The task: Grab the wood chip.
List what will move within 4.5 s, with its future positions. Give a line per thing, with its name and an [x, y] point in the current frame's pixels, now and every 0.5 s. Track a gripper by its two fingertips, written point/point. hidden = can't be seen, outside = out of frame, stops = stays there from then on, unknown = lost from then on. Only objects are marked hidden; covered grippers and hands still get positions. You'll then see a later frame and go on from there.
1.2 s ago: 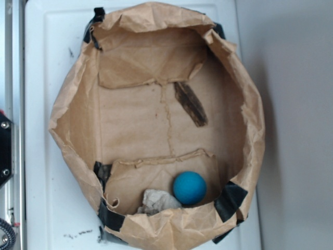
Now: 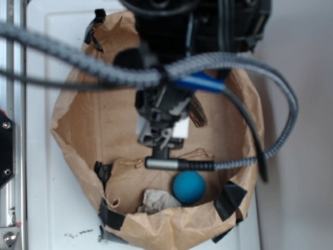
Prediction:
black robot gripper: [144, 127]/[180, 128] [145, 113]/[175, 122] [150, 99]/[173, 116] [159, 98]/[181, 115] [167, 96]/[188, 113] [171, 96]/[192, 112] [176, 99]/[197, 115] [183, 106]/[201, 118] [180, 109]/[191, 117] [167, 100]/[178, 108]

